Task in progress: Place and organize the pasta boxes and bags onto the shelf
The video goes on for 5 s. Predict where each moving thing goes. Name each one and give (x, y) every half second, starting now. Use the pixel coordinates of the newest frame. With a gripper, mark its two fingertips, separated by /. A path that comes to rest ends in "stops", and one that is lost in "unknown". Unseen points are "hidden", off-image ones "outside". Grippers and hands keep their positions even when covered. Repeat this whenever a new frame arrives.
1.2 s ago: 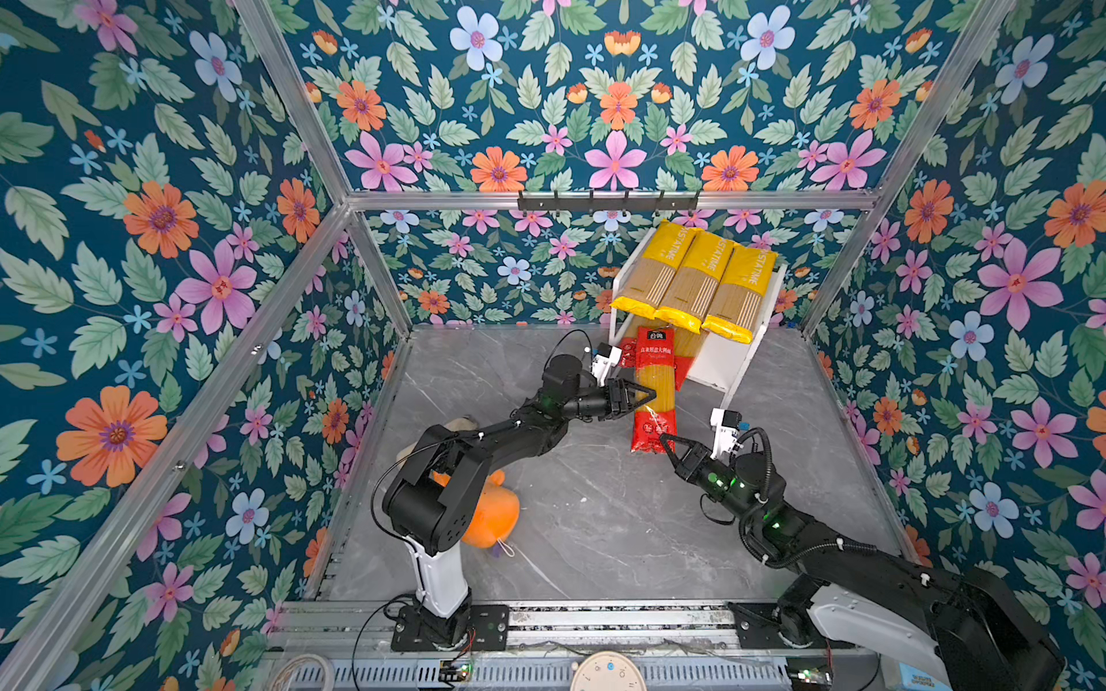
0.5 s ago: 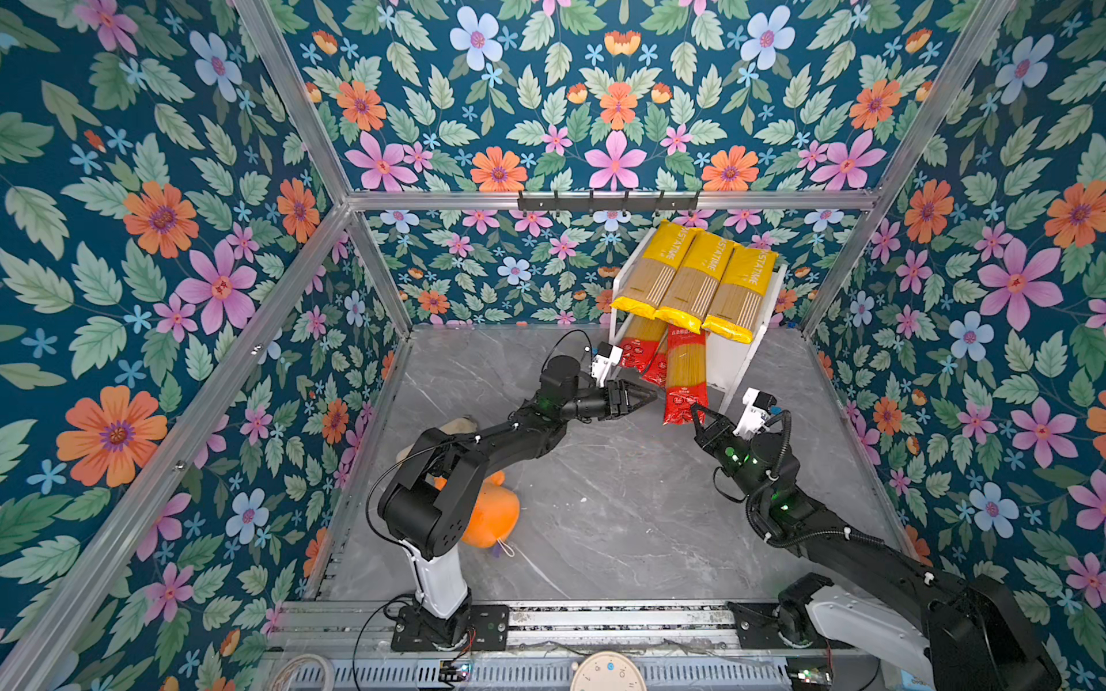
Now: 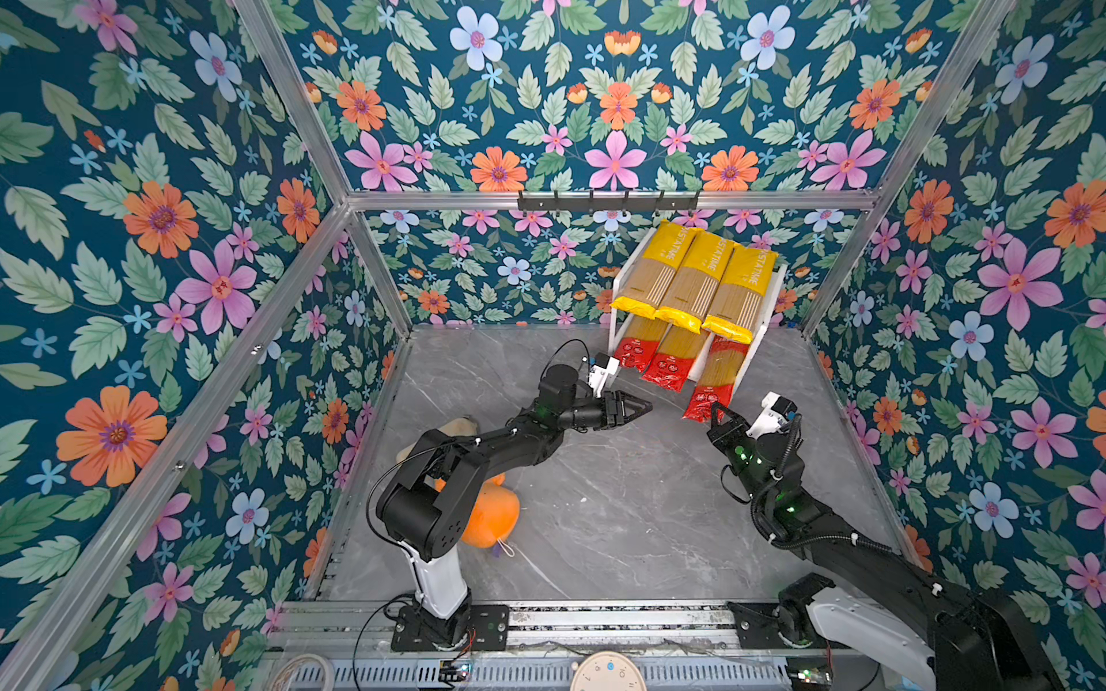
robot's left gripper: (643, 410)/(651, 406) (640, 410)/(649, 406) (640, 410)/(648, 406) (634, 411)/(645, 407) (602, 416)/(618, 415) (535, 409)/(559, 411) (446, 426)/(476, 421) (426, 431)/(455, 421) (424, 429)/(453, 418) (431, 424)/(461, 417) (431, 423)/(465, 415)
robot's right gripper: (713, 405)/(714, 405) (716, 394)/(718, 395) (709, 399)/(718, 408) (713, 430)/(723, 440) (708, 425)/(719, 433) (728, 429)/(744, 436) (774, 432)/(799, 440) (792, 433)/(815, 444) (782, 430)/(806, 441) (763, 434)/(789, 442) (759, 424)/(787, 431)

